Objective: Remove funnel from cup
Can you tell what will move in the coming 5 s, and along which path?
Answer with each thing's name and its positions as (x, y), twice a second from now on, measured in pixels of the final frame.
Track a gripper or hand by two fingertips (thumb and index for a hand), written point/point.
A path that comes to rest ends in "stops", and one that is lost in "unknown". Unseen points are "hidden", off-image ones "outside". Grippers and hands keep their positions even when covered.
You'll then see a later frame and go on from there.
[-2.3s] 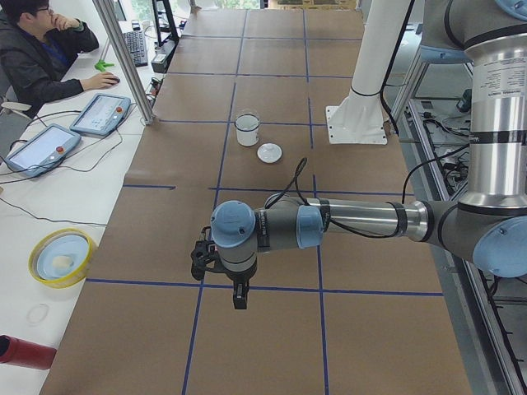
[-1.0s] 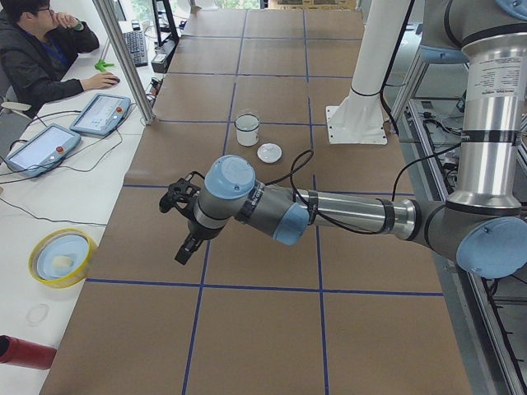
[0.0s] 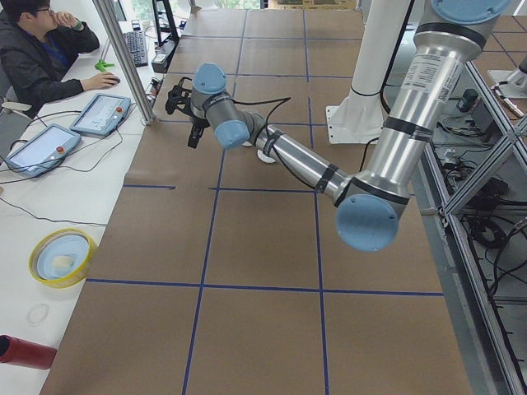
clear glass funnel: hidden hidden hidden (247, 119) (249, 116) (251, 112) (245, 102) (232, 95) (190, 107) (190, 138) (190, 152)
robot's left gripper: (196, 142)/(204, 121) (224, 110)/(224, 93) (237, 110)/(233, 97) (244, 117)/(241, 106) (245, 115)/(244, 111) (247, 110)/(247, 109) (245, 90)/(245, 89) (212, 82)/(212, 82) (181, 96)/(181, 95) (178, 127)/(177, 126) (184, 141)/(183, 141)

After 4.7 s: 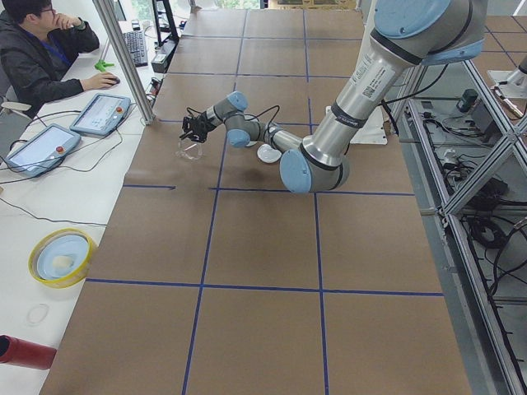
robot's left gripper: (181, 137)/(181, 136) (184, 141)/(183, 140) (189, 138)/(182, 125) (213, 120)/(206, 101) (236, 115)/(234, 99) (257, 126)/(258, 111) (261, 147)/(262, 132) (264, 156)/(266, 142) (268, 154)/(268, 142) stops

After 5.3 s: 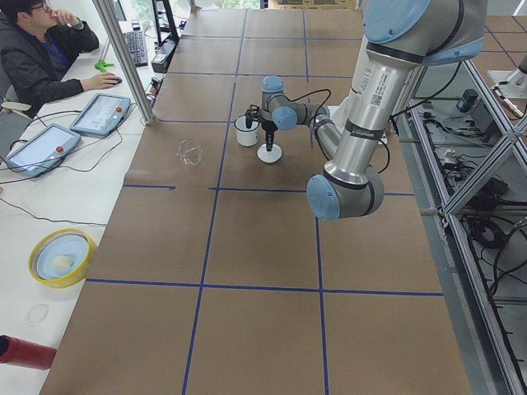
white round lid: (269, 152) (262, 136) (255, 120) (250, 112) (248, 115) (246, 119) stops
robot's left gripper: (269, 150)/(269, 145) (268, 130)/(268, 125) (257, 110)/(257, 105) (247, 109)/(247, 104) (244, 114)/(244, 110) (244, 116)/(244, 111) (244, 118)/(244, 113) stops

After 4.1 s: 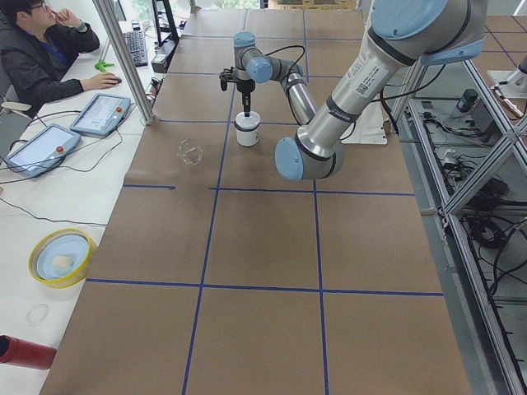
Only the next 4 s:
hand on the left: (56, 21)/(47, 8) (56, 21)/(48, 10) (57, 21)/(48, 11) (53, 22)/(46, 14) (47, 24)/(41, 17) outside outside outside outside
hand on the right: (111, 76)/(121, 79) (111, 76)/(121, 79) (111, 76)/(121, 79) (100, 67)/(110, 70) (82, 52)/(91, 55) outside outside outside outside
robot's left gripper: (247, 117)/(247, 112) (248, 119)/(247, 114) (248, 119)/(247, 114) (247, 117)/(247, 104) (237, 118)/(240, 104) (200, 156)/(213, 141) (190, 245)/(207, 221) (228, 304)/(237, 272) (240, 312)/(246, 279)

